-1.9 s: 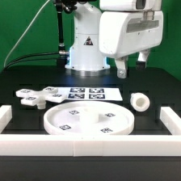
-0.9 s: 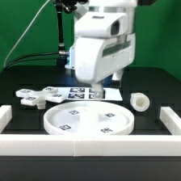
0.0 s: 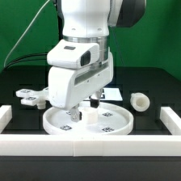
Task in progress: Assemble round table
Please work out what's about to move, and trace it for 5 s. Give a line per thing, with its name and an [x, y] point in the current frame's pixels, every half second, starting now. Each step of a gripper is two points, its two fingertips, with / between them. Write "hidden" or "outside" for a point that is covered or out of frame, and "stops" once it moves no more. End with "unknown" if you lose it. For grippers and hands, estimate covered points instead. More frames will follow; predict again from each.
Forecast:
white round tabletop: [88, 120] [88, 120] [88, 120] [88, 120] [88, 120] [88, 120] [104, 121] [115, 121] [121, 121] stops
gripper: [77, 120]/[92, 108] [83, 108]/[97, 99] [79, 111]/[94, 101] [79, 120]/[93, 109] [80, 122]/[92, 112] [81, 120]/[90, 113] [96, 122]/[104, 115] [114, 122]/[120, 115] [115, 122]/[122, 115] [109, 106]/[124, 98] [126, 85]/[144, 80]

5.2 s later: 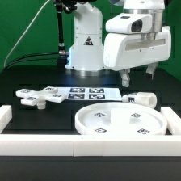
white cylindrical table leg: [141, 100] [141, 100] [141, 100] [141, 100] [141, 100] [142, 100] [138, 83] [136, 80] [135, 76] [133, 76] [128, 78]
gripper: [130, 85]/[147, 80] [134, 87]/[154, 83] [136, 90]/[156, 86] [135, 93]/[155, 91] [136, 102]/[156, 99] [140, 102]/[152, 100] [136, 84]/[148, 81] [136, 83]/[149, 80] [130, 74]/[145, 72] [124, 75]/[141, 72] [121, 75]/[139, 74]

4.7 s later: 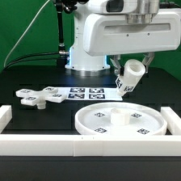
white round tabletop: [121, 121] [121, 121] [121, 121] [121, 121] [121, 121] [118, 120] [117, 120] stops
white cylindrical table leg: [131, 77] [127, 78] [123, 80] [126, 86] [128, 91] [125, 94] [122, 96] stops
gripper: [122, 74]/[139, 72] [121, 72]/[139, 71] [114, 72]/[132, 73] [117, 78]/[135, 78] [120, 83]/[137, 83] [117, 88]/[134, 87] [111, 88]/[135, 88] [102, 77]/[130, 78] [103, 74]/[131, 75] [108, 73]/[137, 72] [112, 75]/[141, 71]

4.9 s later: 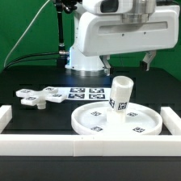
white round tabletop: [117, 120] [116, 120] [115, 119] [114, 119] [116, 120] [121, 120] [121, 121] [122, 123] stops
white cylindrical table leg: [120, 97] [119, 97] [118, 97] [118, 97] [119, 97] [121, 97] [122, 98] [122, 100] stops
gripper: [111, 74]/[140, 70] [112, 85]/[141, 82] [105, 90]/[134, 86] [110, 90]/[128, 87] [111, 90]/[129, 88] [110, 88]/[130, 89] [113, 85]/[130, 88] [119, 87]/[130, 91] [117, 87]/[133, 93] [115, 88]/[142, 91] [109, 91]/[141, 89]

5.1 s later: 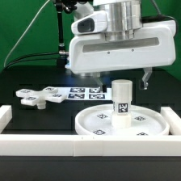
gripper: [108, 92]/[140, 89] [105, 94]/[134, 88] [111, 96]/[130, 89] [123, 97]/[130, 88] [129, 96]/[125, 87] [127, 95]/[123, 89] [124, 95]/[122, 89] [116, 95]/[127, 91] [114, 94]/[130, 92] [114, 93]/[134, 94] [114, 93]/[132, 95]

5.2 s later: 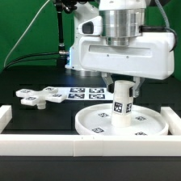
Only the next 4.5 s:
gripper: [114, 93]/[131, 95] [115, 93]/[123, 97] [120, 92]/[120, 98] [123, 89]/[121, 98] [119, 90]/[126, 98] [114, 89]/[137, 93] [109, 92]/[140, 92] [107, 94]/[139, 91] [114, 98]/[140, 91] [115, 99]/[135, 91]

